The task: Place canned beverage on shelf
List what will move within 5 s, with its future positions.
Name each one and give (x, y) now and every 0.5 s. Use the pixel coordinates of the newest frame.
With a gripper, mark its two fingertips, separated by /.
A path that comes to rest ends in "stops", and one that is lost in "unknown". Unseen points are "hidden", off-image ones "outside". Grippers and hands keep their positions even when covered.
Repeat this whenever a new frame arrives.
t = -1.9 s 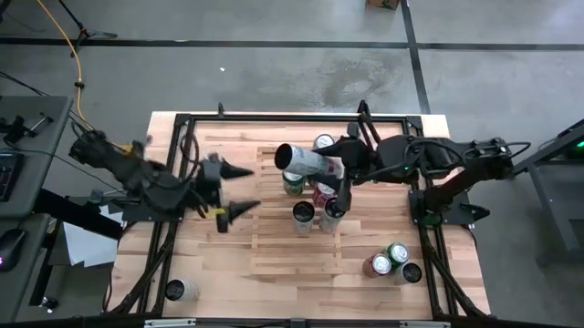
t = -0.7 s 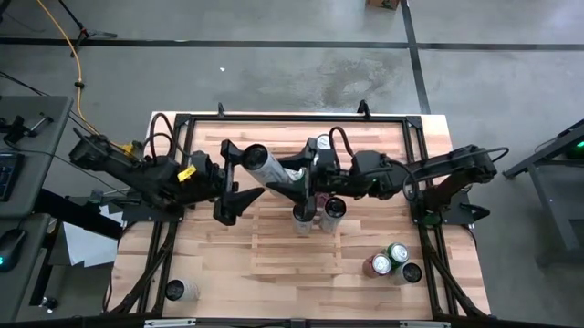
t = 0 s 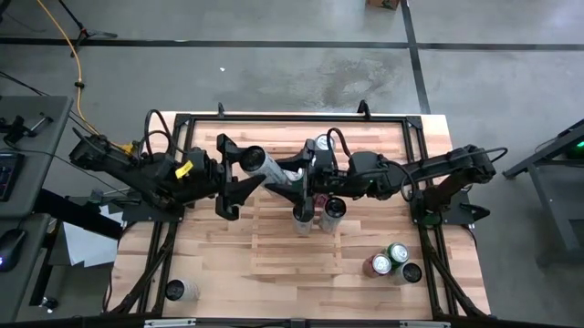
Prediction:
white can with black lid: (262, 169) (246, 159) (255, 223) (273, 228) (276, 222) stops
robot's left gripper: (263, 149)/(265, 173) (243, 139)/(247, 157) (259, 207)/(260, 224) (276, 212)/(279, 228) (279, 207)/(283, 226) (281, 210)/(284, 232) (281, 210)/(284, 232) (278, 206)/(282, 229) (263, 188)/(267, 216) (248, 173)/(251, 207) (257, 164)/(259, 189)
robot's right gripper: (267, 183)/(269, 165) (281, 186)/(283, 159) (318, 170)/(322, 144) (320, 169)/(325, 143) (320, 169)/(325, 143) (320, 170)/(325, 143) (320, 170)/(325, 144) (320, 171)/(325, 144) (320, 171)/(325, 144) (319, 172)/(325, 145) (325, 172)/(330, 146)

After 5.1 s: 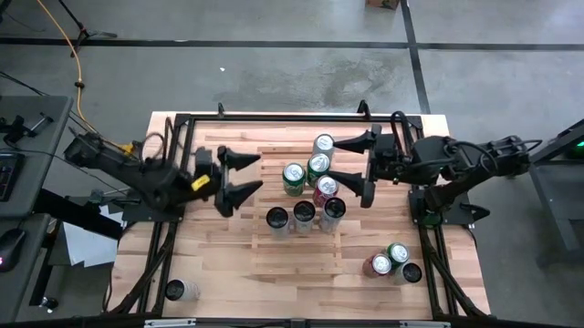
robot's left gripper: (261, 157)/(262, 182) (258, 169)/(259, 194) (247, 180)/(249, 208) stops
robot's right gripper: (327, 172)/(332, 146) (332, 178)/(338, 154) (333, 179)/(340, 156) (333, 179)/(340, 157) (334, 180)/(341, 157) (334, 182)/(340, 159) (354, 219)/(354, 199) (386, 258)/(399, 242) (382, 276)/(392, 255) (381, 272)/(381, 248) (385, 275)/(383, 251)

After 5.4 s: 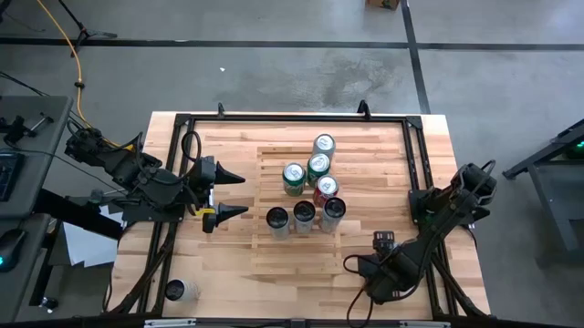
red soda can: hidden hidden hidden (360, 269) (341, 224) (312, 182) (297, 174) (292, 173) (288, 172) (276, 166) (259, 155)
robot's left gripper: (245, 181)/(248, 208) (245, 181)/(248, 208) (245, 181)/(248, 208) (247, 182)/(249, 209) (246, 159)/(242, 193) (270, 153)/(273, 192) (285, 156)/(289, 192) (286, 161)/(288, 196) (284, 164)/(287, 190) (261, 148)/(267, 172) (257, 151)/(260, 171)
robot's right gripper: (379, 276)/(377, 253) (379, 277)/(378, 255) (377, 280)/(377, 260) (372, 288)/(371, 264) (347, 236)/(348, 209) (314, 185)/(319, 160) (297, 190)/(300, 164) (293, 189)/(297, 163) (293, 192)/(296, 164) (312, 180)/(318, 147) (309, 182)/(318, 150)

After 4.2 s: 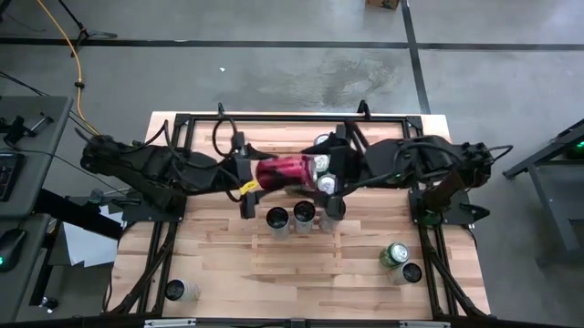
red soda can: (286, 172) (269, 162) (255, 153) (252, 153) (251, 153) (258, 153) (270, 159) (273, 170) (270, 176) (263, 176) (256, 177)
robot's left gripper: (278, 157)/(283, 183) (254, 147)/(261, 170) (254, 151)/(255, 170) (255, 151)/(253, 170) (254, 151)/(253, 170) (255, 148)/(255, 172) (244, 145)/(245, 168) (265, 161)/(266, 188) (278, 166)/(277, 193) (279, 169)/(278, 190) (262, 168)/(263, 189)
robot's right gripper: (295, 190)/(300, 154) (320, 180)/(329, 150) (292, 177)/(301, 145) (259, 162)/(266, 131) (248, 161)/(255, 134) (249, 158)/(255, 136) (274, 165)/(279, 142) (272, 180)/(274, 156) (268, 181)/(270, 157) (268, 183)/(270, 157) (293, 180)/(297, 147)

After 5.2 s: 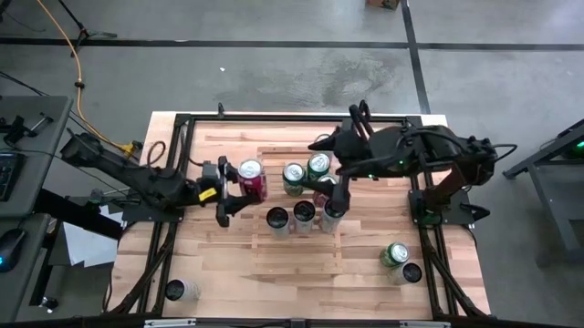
red soda can: (253, 181) (258, 190) (262, 196) (262, 197) (263, 198) (268, 201) (273, 205) (274, 205) (265, 194) (247, 165) (230, 135)
robot's left gripper: (258, 176)/(259, 195) (261, 184)/(264, 202) (264, 191)/(267, 207) (265, 192)/(269, 210) (266, 192)/(270, 212) (266, 191)/(269, 211) (267, 196)/(269, 217) (266, 198)/(268, 217) (252, 188)/(254, 205) (203, 133)/(201, 150) (221, 132)/(223, 154)
robot's right gripper: (301, 182)/(308, 149) (303, 184)/(309, 151) (302, 183)/(310, 151) (301, 180)/(310, 149) (301, 180)/(310, 149) (301, 180)/(310, 149) (301, 180)/(310, 149) (301, 180)/(310, 149) (301, 180)/(310, 149) (285, 170)/(297, 140) (241, 154)/(250, 126)

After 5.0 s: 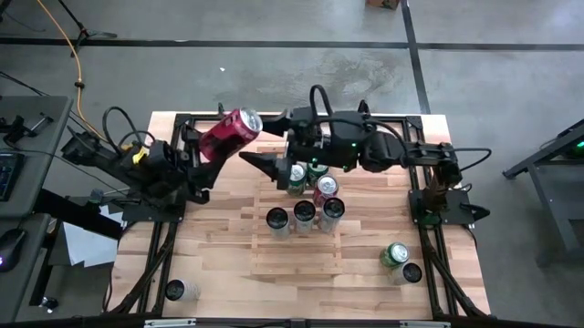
red soda can: (230, 135) (240, 143) (260, 152) (262, 173) (256, 192) (255, 197) stops
robot's left gripper: (221, 132)/(223, 154) (232, 136)/(235, 160) (234, 142)/(240, 174) (233, 163)/(237, 192) (238, 173)/(241, 201) (237, 176)/(242, 203) (238, 177)/(242, 205) (238, 181)/(241, 208) (245, 186)/(246, 213) (247, 188)/(248, 207) (246, 186)/(250, 204)
robot's right gripper: (241, 154)/(250, 126) (243, 150)/(248, 124) (255, 153)/(260, 130) (253, 179)/(260, 157) (244, 200)/(250, 179) (247, 204)/(254, 184) (245, 201)/(252, 181) (240, 203)/(245, 182) (237, 207)/(241, 185) (239, 205)/(243, 184) (249, 196)/(254, 169)

